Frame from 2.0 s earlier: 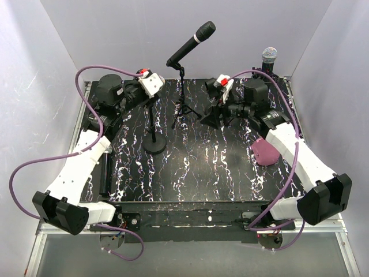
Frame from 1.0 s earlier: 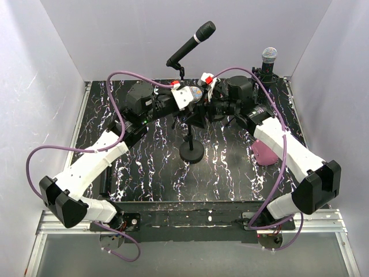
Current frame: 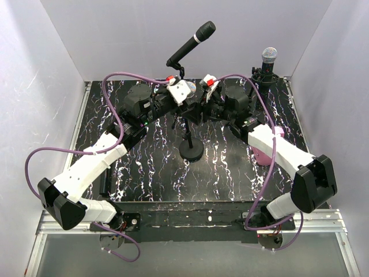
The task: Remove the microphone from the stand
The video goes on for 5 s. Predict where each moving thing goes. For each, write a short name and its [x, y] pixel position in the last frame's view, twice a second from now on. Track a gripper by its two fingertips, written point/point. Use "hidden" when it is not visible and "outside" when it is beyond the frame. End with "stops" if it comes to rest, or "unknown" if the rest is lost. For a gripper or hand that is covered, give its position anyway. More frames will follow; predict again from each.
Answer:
black round-base microphone stand: [190, 137] [190, 137] [191, 136] [193, 135] [194, 134] [195, 134] [196, 134] [197, 135] [197, 135] [198, 138] [197, 143]
silver microphone: [188, 92] [186, 91] [191, 86] [196, 81] [200, 79] [200, 79] [202, 80] [201, 82] [203, 84] [206, 92] [207, 106]
robot's left gripper: [188, 86]/[194, 96] [186, 85]/[193, 94] [175, 90]/[186, 112] [184, 135]/[183, 150] [192, 130]/[191, 141] [191, 129]/[191, 134] [186, 129]/[186, 129] [185, 128]/[193, 134] [196, 138]/[199, 138] [197, 144]/[197, 143] [195, 146]/[195, 145]
robot's right gripper: [181, 114]/[187, 106] [179, 113]/[181, 111] [186, 110]/[189, 107] [191, 106]/[195, 105] [192, 105]/[195, 104] [191, 105]/[195, 104] [194, 107]/[198, 106] [194, 108]/[198, 107] [196, 109]/[200, 107] [197, 116]/[201, 114] [198, 127]/[202, 123]

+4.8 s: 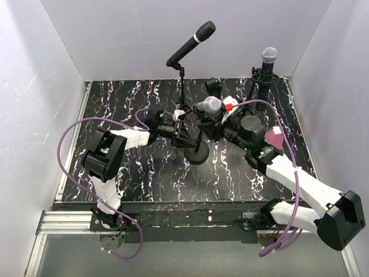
black round-base microphone stand: [197, 143] [197, 143] [196, 138] [196, 136] [196, 135] [193, 136] [190, 137] stops
silver microphone: [208, 106] [205, 107] [199, 92] [200, 85] [201, 83] [200, 87] [197, 94] [192, 101] [187, 100] stops
robot's left gripper: [196, 146]/[196, 145] [193, 146]/[195, 142] [182, 135]/[187, 146] [186, 127]/[188, 136] [193, 132]/[194, 136] [192, 132]/[192, 133] [188, 138]/[188, 138] [186, 141]/[187, 134] [169, 123]/[173, 130] [181, 127]/[181, 136] [186, 131]/[186, 135]
robot's right gripper: [199, 125]/[203, 122] [196, 126]/[200, 123] [192, 118]/[196, 116] [193, 113]/[197, 111] [194, 111]/[198, 110] [196, 109]/[200, 108] [192, 118]/[195, 116] [188, 124]/[192, 120] [185, 124]/[188, 120] stops

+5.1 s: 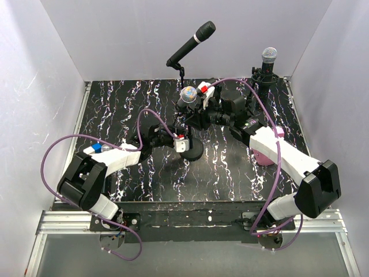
black round-base microphone stand: [191, 138] [191, 138] [188, 137] [187, 137] [187, 137] [187, 137] [187, 137] [187, 137] [186, 137] [175, 136] [175, 138]
silver microphone: [186, 98] [187, 97] [186, 97] [184, 97] [184, 98] [184, 98] [184, 97] [184, 96] [186, 95] [183, 98] [177, 106]
robot's left gripper: [186, 130]/[186, 135] [184, 133]/[185, 134] [181, 138]/[182, 138] [181, 137]/[182, 132] [163, 132]/[168, 133] [178, 129]/[179, 139] [185, 131]/[185, 136] [183, 133]/[183, 134] [184, 137]/[184, 138] [178, 132]/[179, 132] [178, 135]/[179, 135]
robot's right gripper: [185, 122]/[188, 119] [186, 122]/[189, 118] [184, 122]/[187, 118] [183, 122]/[186, 118] [183, 122]/[186, 118] [183, 122]/[186, 119] [184, 122]/[186, 119] [184, 122]/[186, 119] [186, 120]/[189, 117] [186, 129]/[186, 129] [187, 131]/[187, 131]

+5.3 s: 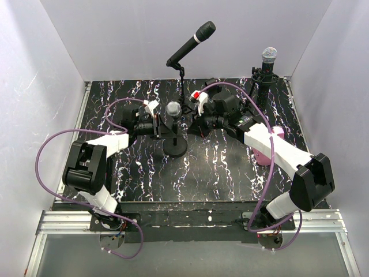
robot's left gripper: [175, 137]/[177, 136] [170, 140]/[175, 140] [160, 123]/[168, 129] [156, 107]/[166, 123] [165, 103]/[172, 122] [177, 99]/[183, 119] [178, 103]/[183, 118] [178, 109]/[181, 117] [177, 108]/[181, 116] [171, 107]/[175, 115] [170, 109]/[174, 116]
robot's right gripper: [187, 131]/[187, 131] [186, 129]/[189, 125] [189, 130]/[197, 118] [197, 135]/[206, 122] [199, 139]/[210, 125] [201, 140]/[212, 127] [203, 140]/[214, 127] [203, 137]/[215, 125] [203, 138]/[214, 126] [203, 139]/[214, 127] [193, 132]/[203, 122]

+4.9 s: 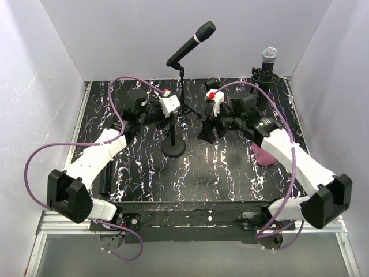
silver microphone: hidden hidden hidden hidden hidden hidden [111, 108] [104, 118] hidden [92, 155] [97, 162]
black microphone with silver head: [105, 170] [105, 170] [105, 170] [105, 170] [105, 170] [105, 170] [105, 170] [105, 170] [105, 170] [108, 170] [115, 169]
robot's left gripper: [172, 109]/[176, 118] [161, 108]/[168, 114] [156, 109]/[164, 113] [154, 108]/[162, 111] [152, 109]/[161, 111] [154, 96]/[161, 97] [131, 66]/[140, 71] [91, 125]/[100, 127] [79, 152]/[88, 152] [91, 157]/[100, 155] [91, 160]/[103, 157]
robot's right gripper: [197, 135]/[207, 124] [178, 130]/[188, 121] [162, 125]/[174, 116] [157, 121]/[168, 113] [161, 119]/[162, 118] [171, 123]/[173, 121] [172, 125]/[177, 121] [184, 125]/[194, 116] [190, 128]/[200, 119] [190, 131]/[200, 123] [191, 131]/[200, 122]

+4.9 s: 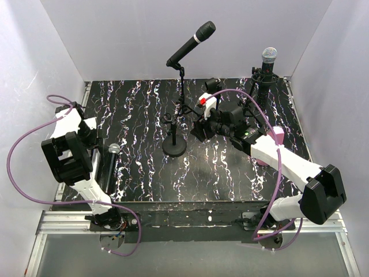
black microphone with silver head: [111, 169] [130, 172] [148, 177] [165, 184] [178, 193] [179, 192] [158, 170] [137, 148] [122, 136] [121, 149] [120, 157]
robot's left gripper: [91, 159]/[103, 157] [95, 158]/[107, 155] [148, 149]/[155, 150] [167, 171]/[176, 175] [173, 167]/[182, 175] [184, 183]/[189, 192] [179, 174]/[182, 179] [148, 117]/[154, 120] [123, 142]/[129, 142] [120, 154]/[127, 155] [117, 153]/[131, 154]
robot's right gripper: [191, 131]/[200, 122] [191, 131]/[200, 122] [193, 133]/[202, 124] [201, 132]/[211, 124] [203, 132]/[213, 125] [209, 136]/[219, 129] [210, 137]/[220, 130] [208, 133]/[217, 126] [203, 128]/[211, 122] [201, 129]/[209, 123] [202, 131]/[209, 125]

